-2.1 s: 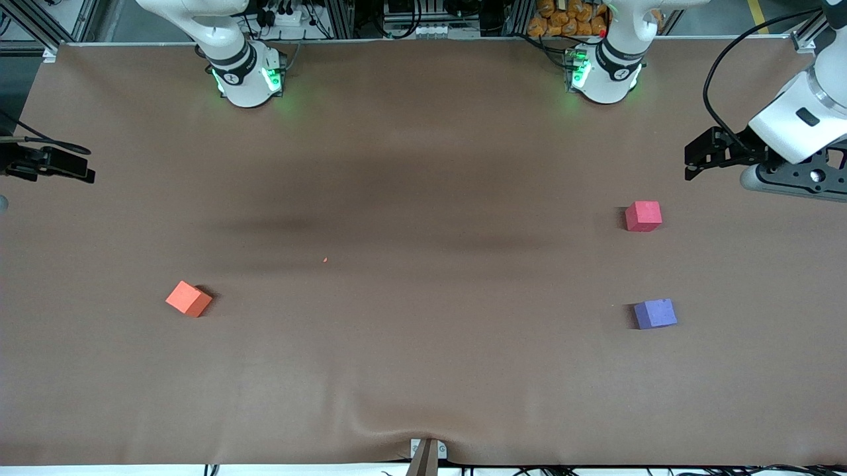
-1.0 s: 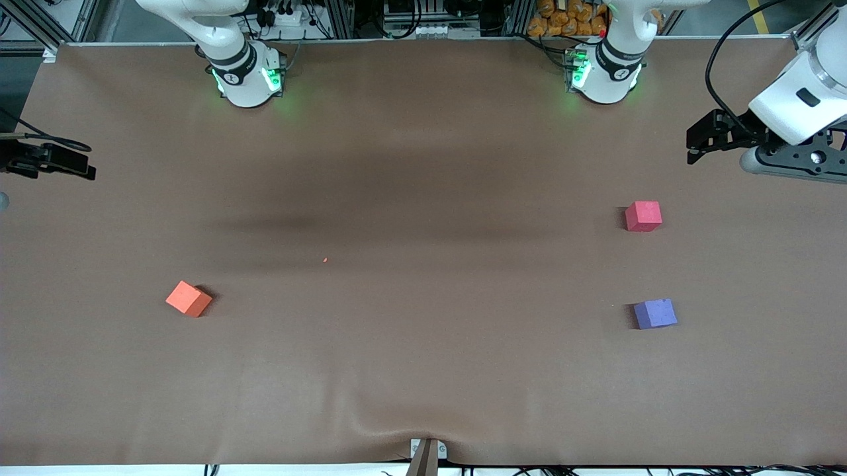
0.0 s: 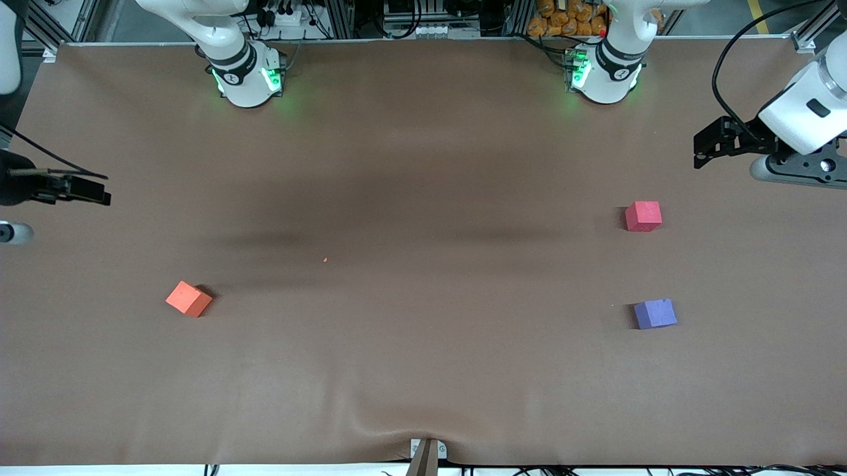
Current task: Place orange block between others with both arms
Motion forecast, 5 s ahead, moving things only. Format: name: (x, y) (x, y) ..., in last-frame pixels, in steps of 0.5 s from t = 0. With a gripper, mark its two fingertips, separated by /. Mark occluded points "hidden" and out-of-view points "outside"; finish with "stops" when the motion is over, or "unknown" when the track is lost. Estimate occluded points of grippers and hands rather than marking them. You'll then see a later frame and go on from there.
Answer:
orange block: (189, 299) (189, 299) (189, 299) (189, 299) (191, 300) (193, 302) (217, 302) (295, 297) (378, 258) (414, 238) (421, 247)
robot's left gripper: (698, 164)/(756, 171) (701, 166)/(759, 172) (705, 167)/(763, 173) (704, 168)/(762, 174) (707, 169)/(765, 174) (707, 169)/(765, 175) (706, 170)/(763, 175) (707, 170)/(764, 175) (706, 171)/(763, 176) (704, 183)/(761, 189) (693, 221)/(747, 227)
robot's right gripper: (57, 198)/(107, 199) (89, 244)/(135, 245) (131, 299)/(171, 300) (152, 319)/(188, 304) (166, 311)/(198, 292) (179, 307)/(207, 287) (197, 319)/(215, 306) (289, 306)/(308, 296) (374, 262)/(394, 258) (406, 239)/(427, 238) (383, 255)/(417, 256)

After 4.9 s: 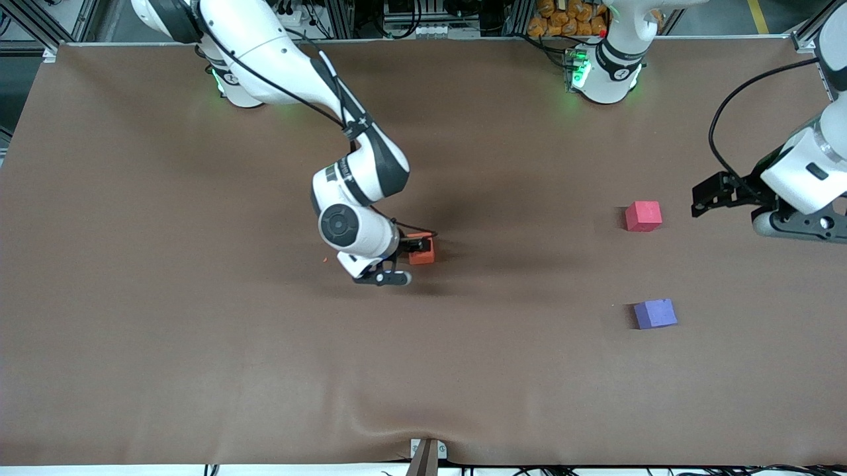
orange block: (421, 247) (422, 247) (422, 247) (422, 247) hidden hidden hidden (621, 299) (626, 269) (633, 257) (641, 257)
robot's left gripper: (695, 213)/(750, 219) (678, 244)/(730, 251) (527, 234)/(571, 238) (416, 236)/(453, 231) (401, 243)/(434, 233) (406, 247)/(432, 239) (452, 278)/(472, 270) (597, 292)/(620, 286) (619, 262)/(640, 260) (630, 250)/(651, 249) (631, 252)/(650, 251)
robot's right gripper: (390, 248)/(423, 249) (356, 261)/(392, 264) (243, 236)/(282, 244) (106, 218)/(154, 221) (46, 201)/(98, 201) (43, 201)/(97, 197) (41, 194)/(95, 191) stops

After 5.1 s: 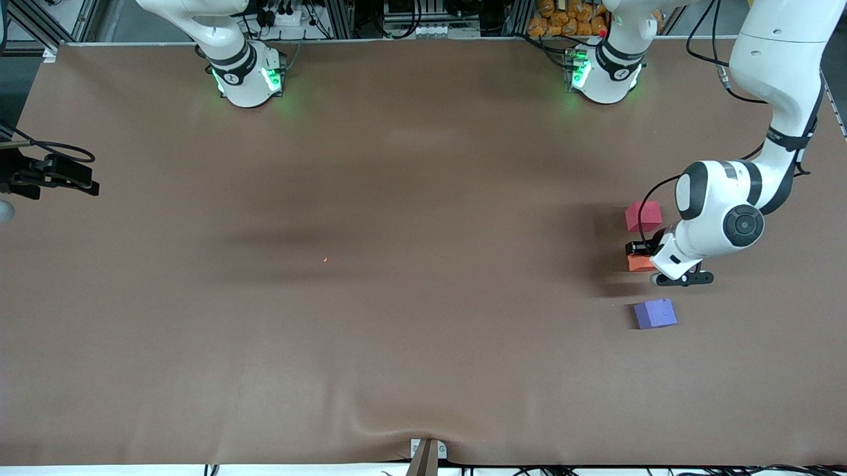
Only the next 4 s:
robot's left gripper: (630, 252)/(650, 251) (635, 254)/(655, 253) (623, 267)/(658, 265) (654, 239)/(700, 237) (687, 209)/(741, 209) (695, 185)/(751, 188) (692, 167)/(750, 171) (696, 156)/(754, 159) (719, 141)/(779, 142)

